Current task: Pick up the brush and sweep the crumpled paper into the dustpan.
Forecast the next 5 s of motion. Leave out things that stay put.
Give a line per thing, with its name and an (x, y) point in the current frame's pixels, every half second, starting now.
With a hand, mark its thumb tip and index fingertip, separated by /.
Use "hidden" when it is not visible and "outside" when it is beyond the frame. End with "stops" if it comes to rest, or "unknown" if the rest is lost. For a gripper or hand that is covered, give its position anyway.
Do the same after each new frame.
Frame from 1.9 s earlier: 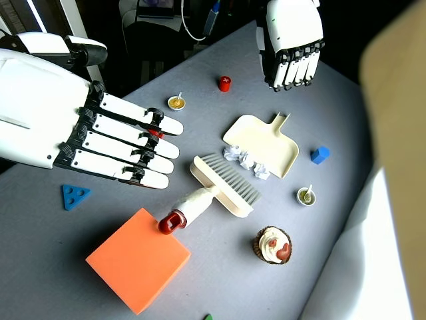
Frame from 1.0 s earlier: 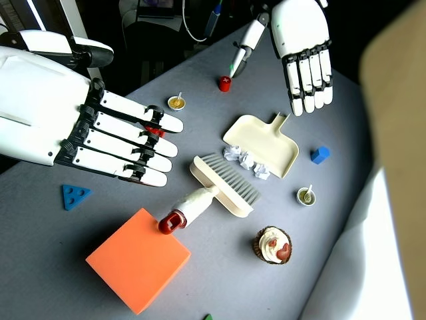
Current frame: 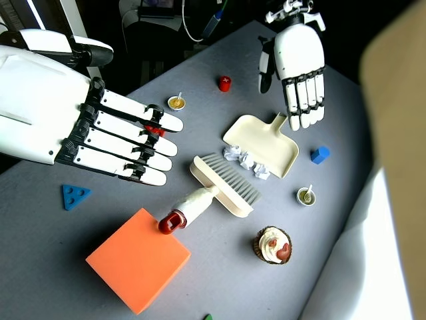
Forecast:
cream dustpan: (262, 144) (262, 144) (262, 144) (262, 144) (262, 145) (262, 145) (262, 145) (262, 145) (261, 143) (254, 136) (254, 137)
crumpled paper ball: (232, 153) (232, 153) (232, 153) (232, 153) (232, 153) (232, 153) (232, 153) (232, 153) (231, 152) (228, 149) (224, 145)
crumpled paper ball: (247, 161) (247, 161) (247, 161) (247, 161) (247, 161) (247, 161) (247, 161) (247, 161) (246, 160) (241, 159) (237, 159)
crumpled paper ball: (262, 171) (262, 171) (262, 171) (262, 171) (262, 171) (262, 171) (262, 171) (262, 171) (260, 172) (254, 176) (266, 187)
right robot hand: (262, 91)/(295, 129) (268, 97)/(304, 132) (259, 100)/(294, 136) (260, 101)/(294, 136) (258, 104)/(292, 139) (258, 106)/(292, 139) (260, 109)/(289, 139) (264, 112)/(287, 137) (268, 114)/(285, 135) (271, 117)/(280, 131) (271, 117)/(280, 131)

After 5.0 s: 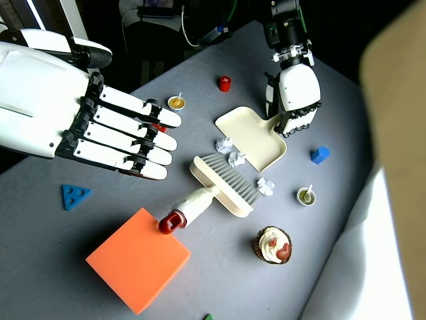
cream dustpan: (254, 137) (254, 137) (253, 131) (264, 133) (275, 134) (278, 136) (280, 138) (282, 141) (285, 144) stops
left robot hand: (110, 56)/(179, 121) (110, 57)/(180, 115) (120, 67)/(190, 75) (121, 118)/(199, 114) (122, 170)/(207, 152) (135, 186)/(215, 175) (150, 194)/(223, 194) (161, 203)/(230, 210) (168, 211)/(234, 218) (173, 215)/(240, 226) (175, 217)/(237, 228)
right robot hand: (271, 117)/(280, 131) (271, 117)/(280, 131) (270, 112)/(278, 125) (280, 111)/(289, 125) (291, 111)/(300, 125) (294, 113)/(303, 127) (295, 115)/(305, 129) (298, 118)/(308, 132) (302, 120)/(311, 134) (302, 122)/(311, 136) (302, 123)/(312, 138)

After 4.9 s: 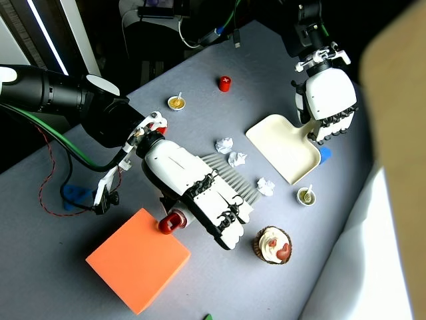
white brush with red-tipped handle: (214, 191) (209, 188) (202, 190) (189, 192) (179, 179) (181, 156) (185, 143) (186, 139) (189, 134) (194, 139) (200, 145)
cream dustpan: (286, 147) (282, 148) (280, 149) (281, 150) (281, 151) (278, 152) (274, 152) stops
orange box: (138, 261) (136, 260) (134, 260) (133, 260) (130, 260) stops
left robot hand: (175, 216)/(242, 229) (174, 219)/(218, 221) (168, 223)/(202, 217) (153, 225)/(195, 215) (148, 213)/(190, 200) (159, 189)/(199, 171) (165, 176)/(204, 163) (164, 171)/(206, 157) (166, 166)/(208, 148) (171, 169)/(211, 153) (177, 173)/(215, 158)
right robot hand: (303, 123)/(312, 137) (300, 124)/(309, 139) (299, 125)/(307, 140) (301, 125)/(308, 140) (301, 126)/(308, 141) (298, 127)/(305, 142) (295, 129)/(301, 144) stops

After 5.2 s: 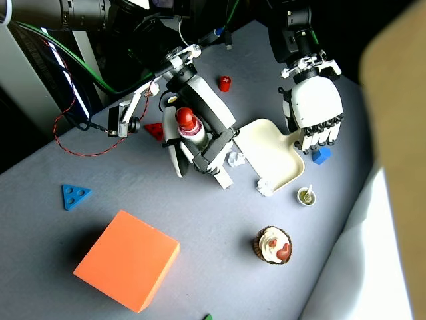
white brush with red-tipped handle: (204, 149) (219, 152) (232, 155) (243, 151) (244, 149) (245, 136) (236, 136) (231, 143) (233, 143) (238, 140) (246, 137)
crumpled paper ball: (237, 159) (237, 159) hidden hidden hidden hidden (259, 151) (258, 151) (258, 151) (258, 151) hidden
crumpled paper ball: (266, 187) (266, 187) (266, 187) hidden hidden (266, 173) (263, 171) (262, 170) (262, 169) (262, 170) (265, 171)
left robot hand: (182, 175)/(220, 160) (197, 179)/(235, 163) (212, 181)/(247, 165) (224, 181)/(258, 163) (228, 179)/(262, 162) (230, 169)/(266, 148) (217, 170)/(256, 148) (211, 174)/(250, 154) (214, 172)/(250, 154) (223, 168)/(257, 149) (230, 165)/(264, 145)

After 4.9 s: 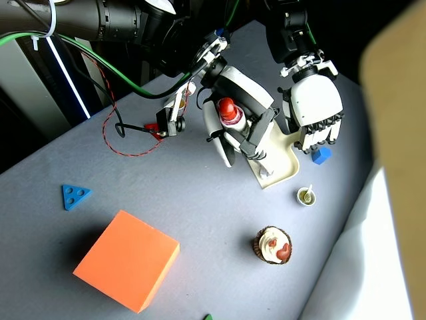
white brush with red-tipped handle: (245, 137) (250, 133) (246, 135) (246, 135) (249, 133) (238, 137) (212, 146) (201, 133) (196, 135) (197, 138) (198, 140)
crumpled paper ball: hidden hidden hidden hidden hidden hidden (259, 149) (260, 148) (262, 145) (264, 142) (267, 139)
crumpled paper ball: (265, 171) (265, 171) (264, 171) (263, 170) (264, 168) (265, 167) (266, 167) (266, 165) (265, 162) (261, 161) (257, 160)
left robot hand: (230, 165)/(264, 145) (235, 162)/(269, 142) (232, 166)/(268, 145) (231, 167)/(268, 146) (234, 165)/(270, 145) (220, 169)/(258, 149) (190, 180)/(231, 157) (182, 165)/(220, 144) (176, 168)/(213, 145) (177, 170)/(215, 148) (179, 173)/(217, 150)
right robot hand: (293, 131)/(298, 145) (293, 131)/(298, 145) (291, 132)/(297, 146) (290, 132)/(296, 146) (290, 132)/(296, 146) (291, 132)/(297, 146) (292, 131)/(297, 145) (293, 129)/(299, 143) (293, 127)/(301, 142) (290, 128)/(303, 147) (287, 129)/(305, 152)

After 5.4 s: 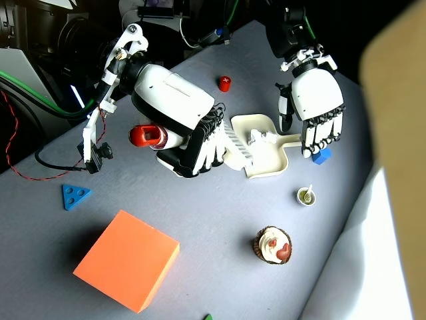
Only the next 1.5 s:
white brush with red-tipped handle: (199, 141) (208, 159) (207, 181) (207, 182)
left robot hand: (180, 175)/(219, 152) (180, 189)/(240, 180) (183, 170)/(252, 179) (155, 177)/(218, 172)

